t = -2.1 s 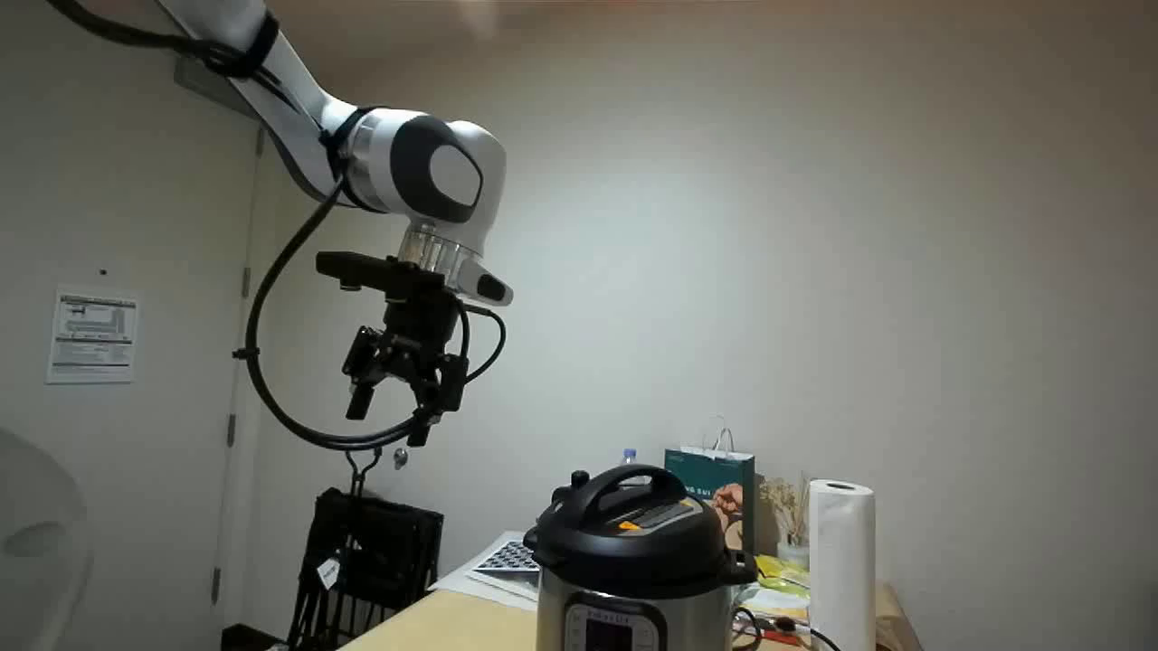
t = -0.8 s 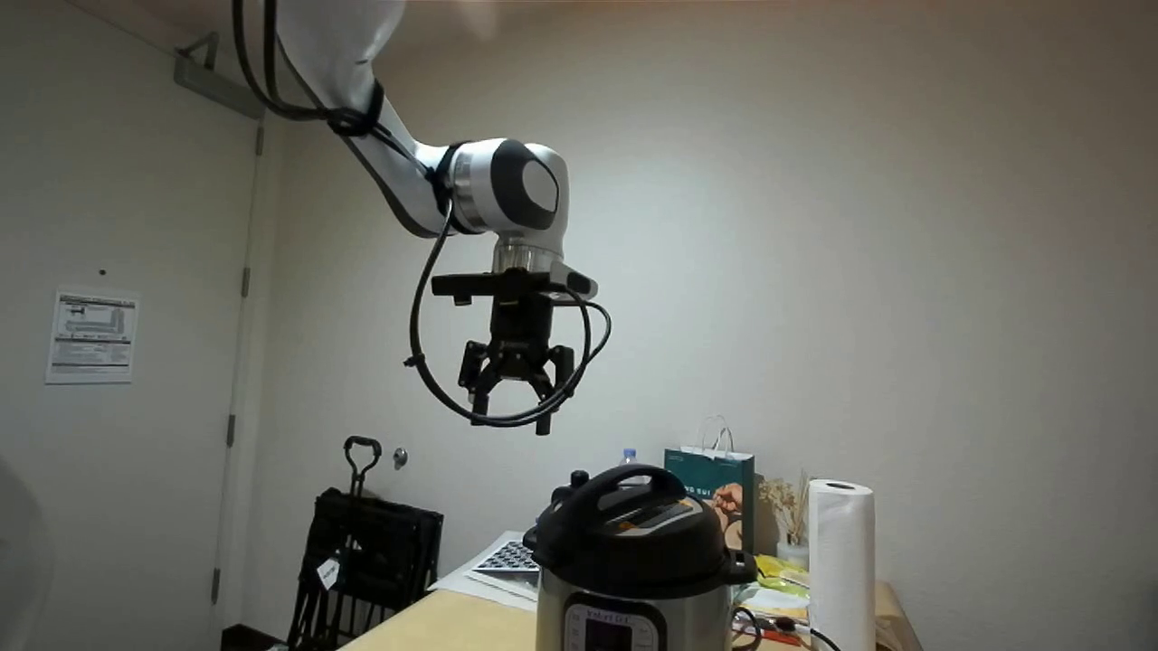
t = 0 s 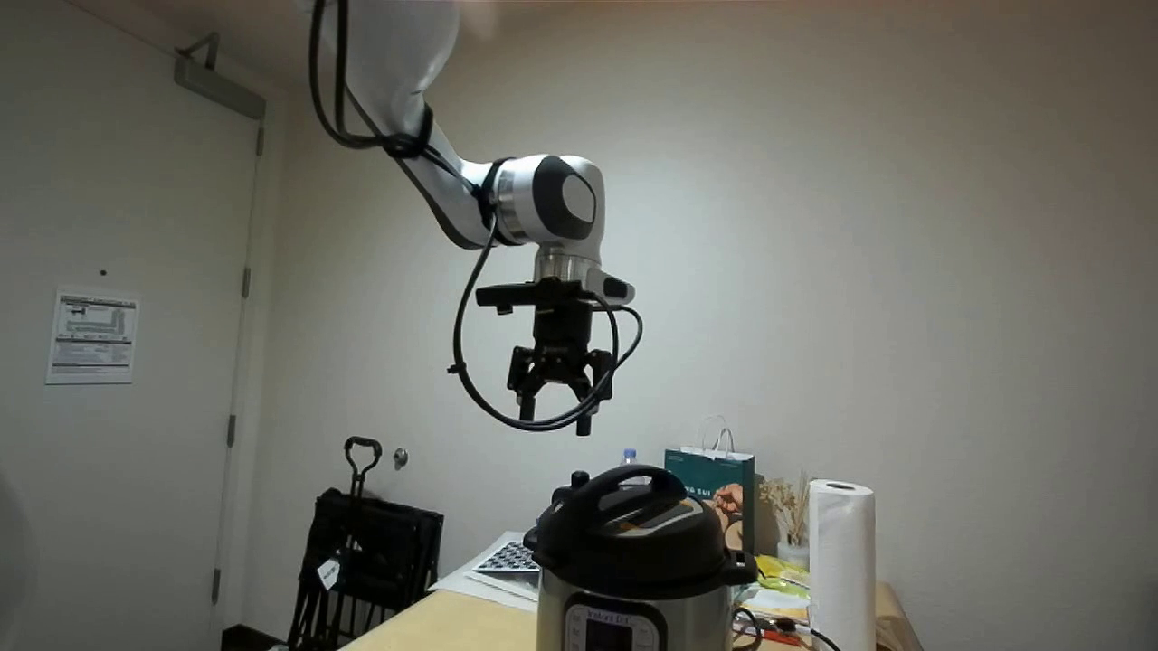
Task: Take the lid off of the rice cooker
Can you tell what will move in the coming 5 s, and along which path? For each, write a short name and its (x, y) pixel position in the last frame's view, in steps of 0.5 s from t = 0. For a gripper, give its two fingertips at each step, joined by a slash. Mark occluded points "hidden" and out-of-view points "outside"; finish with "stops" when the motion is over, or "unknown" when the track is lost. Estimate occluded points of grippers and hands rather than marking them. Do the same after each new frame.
black rice cooker lid: (630, 530) (630, 530) (630, 530) (630, 530) (630, 530) (629, 529) (627, 523) (617, 504) (618, 517) stops
gripper: (582, 434)/(530, 427) (617, 441)/(568, 434) (620, 441)/(571, 434) (638, 455)/(591, 448) (642, 485)/(596, 477) (634, 499)/(608, 494) (628, 489)/(609, 486) (620, 462)/(602, 459) (621, 475)/(603, 472) (624, 488)/(605, 485) (632, 489)/(599, 483)

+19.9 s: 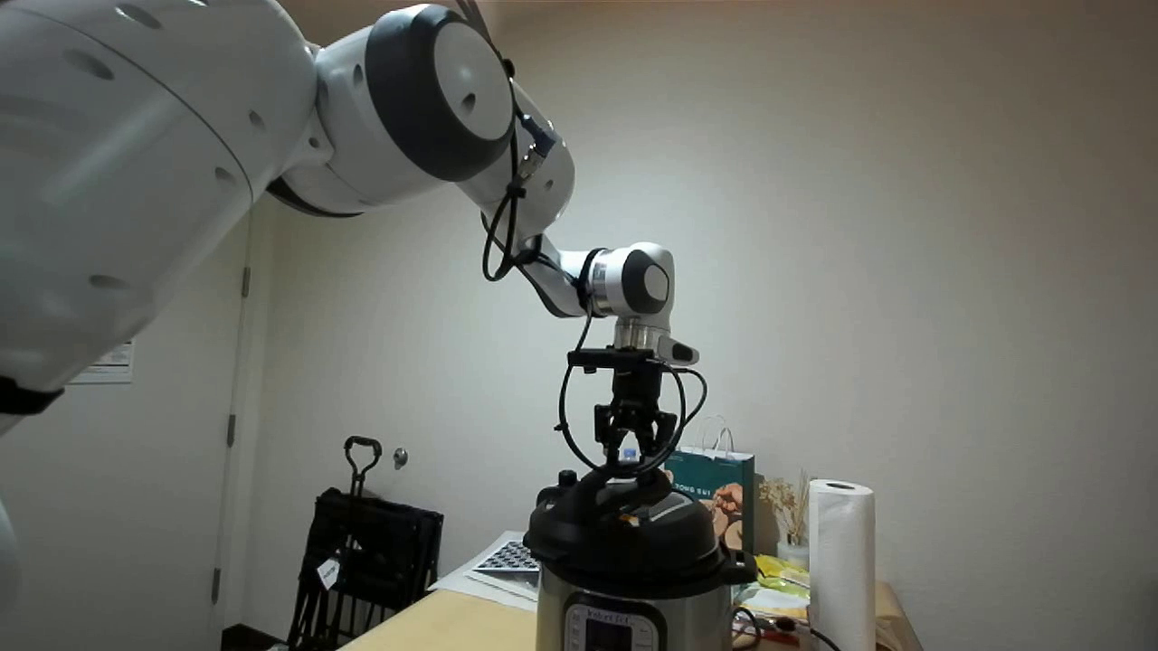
gripper: (644, 481)/(613, 474) (635, 483)/(618, 479) (634, 483)/(617, 478) (634, 483)/(617, 478) (634, 483)/(617, 478) (637, 481)/(602, 472) (631, 484)/(599, 475) (625, 491)/(614, 487) (615, 492)/(615, 492) (606, 489)/(606, 489) (593, 486)/(593, 486)

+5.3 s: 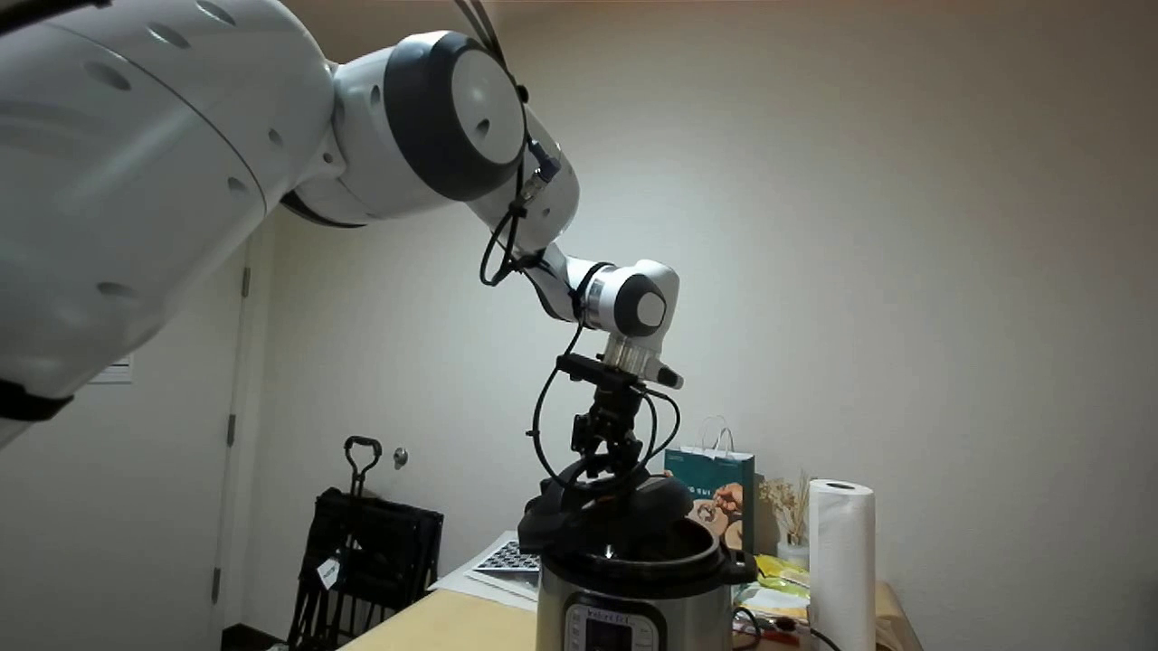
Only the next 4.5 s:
black rice cooker lid: (604, 508) (613, 486) (619, 467) (608, 474) (589, 474) (558, 480) (528, 495) (504, 511) (480, 526) (467, 539)
gripper: (591, 484)/(591, 484) (603, 456)/(603, 456) (608, 445)/(608, 445) (605, 455)/(605, 455) (577, 450)/(577, 450) (542, 456)/(542, 456) (519, 473)/(519, 473) (514, 494)/(514, 494) (465, 505)/(465, 505) (452, 518)/(452, 518)

